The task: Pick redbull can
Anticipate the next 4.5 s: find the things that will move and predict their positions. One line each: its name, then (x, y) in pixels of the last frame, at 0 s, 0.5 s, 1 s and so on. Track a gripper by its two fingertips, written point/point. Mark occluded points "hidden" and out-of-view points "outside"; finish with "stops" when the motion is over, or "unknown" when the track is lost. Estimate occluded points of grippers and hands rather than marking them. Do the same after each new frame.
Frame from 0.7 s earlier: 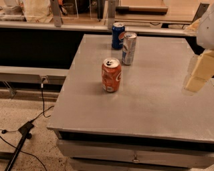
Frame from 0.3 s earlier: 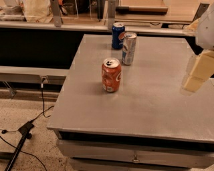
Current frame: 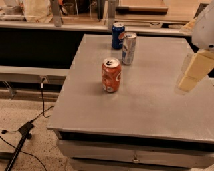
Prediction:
slim silver Red Bull can: (129, 49) (129, 49) (129, 49) (129, 49) (129, 49) (129, 49) (129, 49) (128, 45) (127, 41) (126, 39)
robot gripper: (180, 93)/(179, 82) (153, 63)/(152, 56) (134, 39)/(134, 33) (133, 39)/(134, 32) (130, 42)/(132, 34) (126, 45)/(130, 37) (124, 46)/(127, 38) (123, 40)/(127, 33) (123, 34)/(126, 29) (123, 30)/(125, 26)

